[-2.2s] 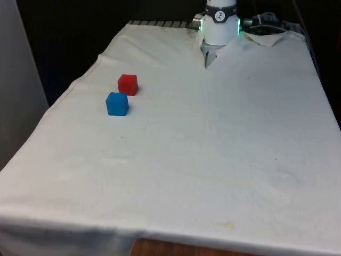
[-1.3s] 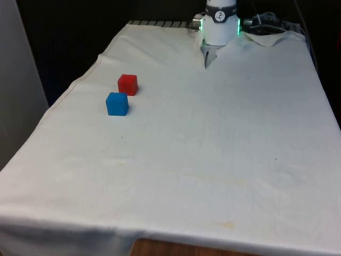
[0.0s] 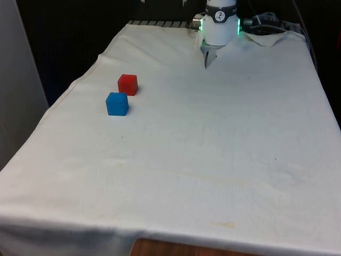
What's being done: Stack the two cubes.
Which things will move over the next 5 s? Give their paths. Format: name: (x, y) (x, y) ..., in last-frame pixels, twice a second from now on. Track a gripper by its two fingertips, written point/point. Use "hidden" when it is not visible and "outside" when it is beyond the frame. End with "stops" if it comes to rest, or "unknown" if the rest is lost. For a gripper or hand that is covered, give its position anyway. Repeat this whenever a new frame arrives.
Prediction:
robot gripper: (146, 8)/(180, 10) (139, 21)/(172, 23) (131, 33)/(163, 35) (120, 43)/(150, 47) (114, 51)/(143, 55) (115, 60)/(144, 65) (115, 67)/(143, 73) (112, 72)/(140, 77) (109, 76)/(137, 81) (109, 80)/(137, 85) (112, 81)/(135, 87)

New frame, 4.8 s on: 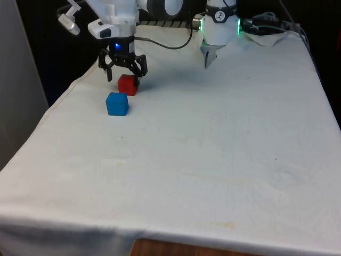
red cube: (128, 85) (123, 84) (120, 78) (118, 72) (115, 69) (114, 70) (114, 75) (115, 80) (116, 85) (117, 88) (118, 89)
robot gripper: (110, 81)/(137, 86) (115, 82)/(132, 88) (111, 76)/(130, 82) (108, 70)/(127, 76) (105, 67)/(125, 73) (103, 67)/(124, 73) (103, 72)/(125, 78) (104, 78)/(125, 84) (105, 82)/(127, 88) (105, 86)/(129, 90) (101, 87)/(132, 88)

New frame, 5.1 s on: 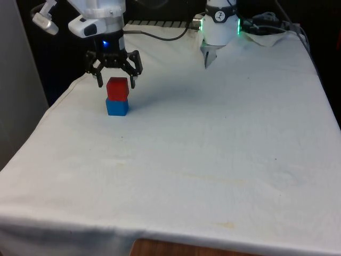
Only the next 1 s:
robot gripper: (101, 87)/(133, 88) (96, 74)/(130, 75) (93, 60)/(128, 59)

